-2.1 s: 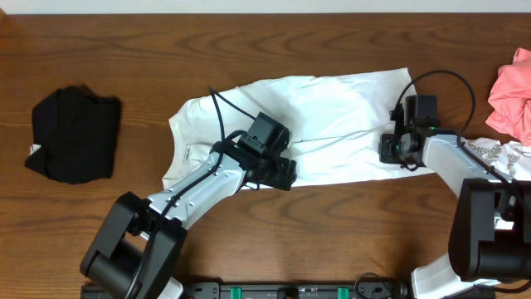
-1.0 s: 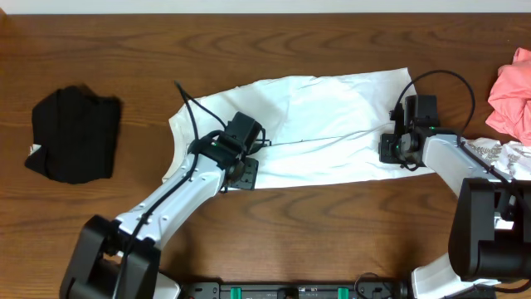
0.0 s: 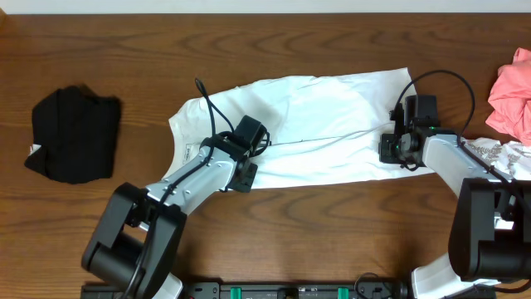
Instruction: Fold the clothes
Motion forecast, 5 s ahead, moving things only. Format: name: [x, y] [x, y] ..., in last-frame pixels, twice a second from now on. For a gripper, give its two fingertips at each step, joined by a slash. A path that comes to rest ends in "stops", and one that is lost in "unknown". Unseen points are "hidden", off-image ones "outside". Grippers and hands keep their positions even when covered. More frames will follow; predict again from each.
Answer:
robot's left gripper: [230, 175]/[241, 179] [233, 166]/[238, 167] [236, 169]/[253, 175] [236, 177]/[242, 179] [232, 171]/[232, 172] [229, 127]/[230, 127] [227, 123]/[236, 126] [215, 143]/[225, 147] [224, 157]/[232, 161] [212, 135]/[226, 138] [197, 121]/[218, 123]

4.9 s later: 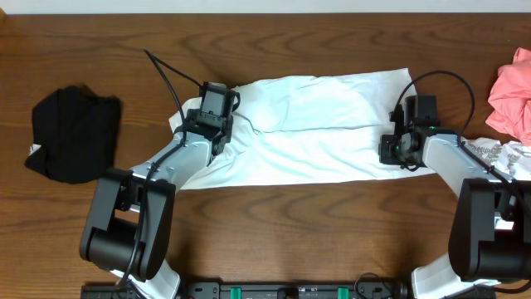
robot's left gripper: [198, 118]/[218, 121] [189, 133]/[209, 136] [212, 144]/[219, 145] [222, 113]/[234, 115] [239, 109]/[253, 111] [224, 120]/[238, 123] [216, 140]/[230, 142] [212, 106]/[229, 109] [200, 117]/[218, 121] [198, 164]/[216, 166] [213, 172]/[228, 173]

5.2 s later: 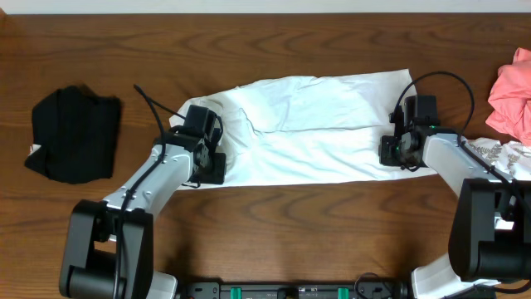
robot's left gripper: [206, 173]/[222, 174] [186, 172]/[203, 171] [179, 169]/[198, 167] [176, 167]/[196, 165] [159, 161]/[182, 158] [154, 161]/[177, 158] [153, 127]/[177, 122] [172, 87]/[195, 84] [183, 52]/[204, 47] [208, 71]/[227, 67] [211, 71]/[230, 67]
robot's right gripper: [386, 156]/[391, 156] [386, 156]/[391, 156] [388, 157]/[392, 157] [390, 157]/[394, 158] [399, 157]/[403, 158] [398, 157]/[404, 159] [418, 126]/[430, 129] [417, 98]/[432, 100] [411, 71]/[431, 75] [409, 78]/[427, 82] [408, 83]/[423, 86]

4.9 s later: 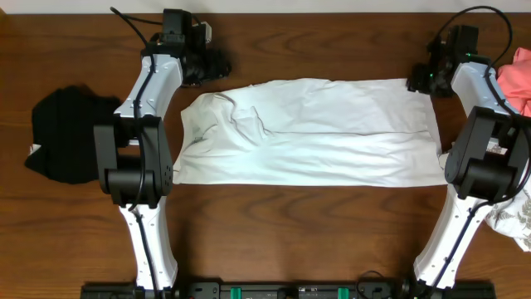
robot's left gripper: [211, 71]/[230, 67] [211, 74]/[230, 70] [211, 75]/[230, 71] [211, 75]/[230, 71] [211, 76]/[230, 72] [211, 76]/[230, 72] [210, 81]/[231, 76] [213, 89]/[231, 84] [223, 99]/[240, 94] [228, 104]/[245, 98] [237, 107]/[251, 100]
robot's right gripper: [408, 83]/[424, 87] [415, 87]/[415, 87] [412, 87]/[417, 88] [415, 90]/[420, 91] [416, 88]/[421, 89] [415, 86]/[415, 86] [414, 91]/[414, 91] stops

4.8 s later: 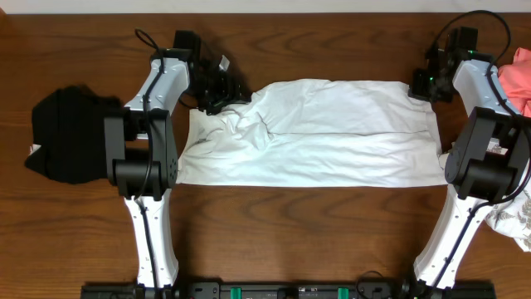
white t-shirt: [314, 137] [314, 137] [314, 137] [313, 137] [313, 137] [313, 137] [313, 137] [313, 137] [312, 139] [311, 143] [309, 149]
robot's left gripper: [234, 108]/[251, 100] [241, 105]/[248, 101] [244, 103]/[244, 102] [232, 67]/[233, 67] [230, 85]/[238, 82] [242, 102]/[253, 99] [244, 102]/[245, 102] [241, 97]/[242, 97] [235, 106]/[236, 106] [234, 118]/[235, 118] [234, 120]/[234, 120]
robot's right gripper: [413, 94]/[413, 94] [413, 94]/[413, 94] [413, 94]/[413, 94] [413, 94]/[413, 94] [413, 95]/[413, 95] [413, 96]/[413, 96] [413, 96]/[413, 96] [409, 99]/[409, 99] [419, 88]/[419, 88] [423, 114]/[423, 114] [432, 118]/[432, 118]

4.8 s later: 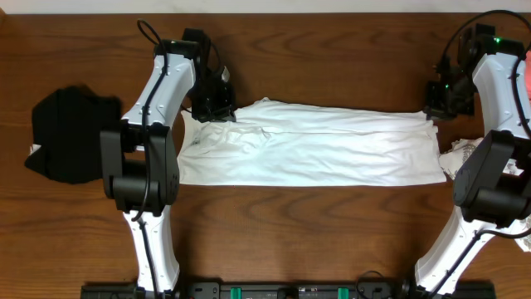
robot's left gripper: [234, 120]/[234, 119] [232, 127]/[233, 127] [231, 132]/[233, 131] [228, 131]/[237, 128] [227, 131]/[238, 128] [225, 138]/[237, 134] [220, 138]/[234, 134] stops
robot's right gripper: [429, 118]/[429, 118] [437, 123]/[437, 123] [435, 125]/[440, 126] [397, 107]/[403, 108] [343, 101]/[354, 98] [321, 113]/[335, 108] [318, 129]/[320, 128] [323, 133]/[330, 130] [338, 133]/[345, 130] [351, 121]/[358, 120] [414, 114]/[422, 116]

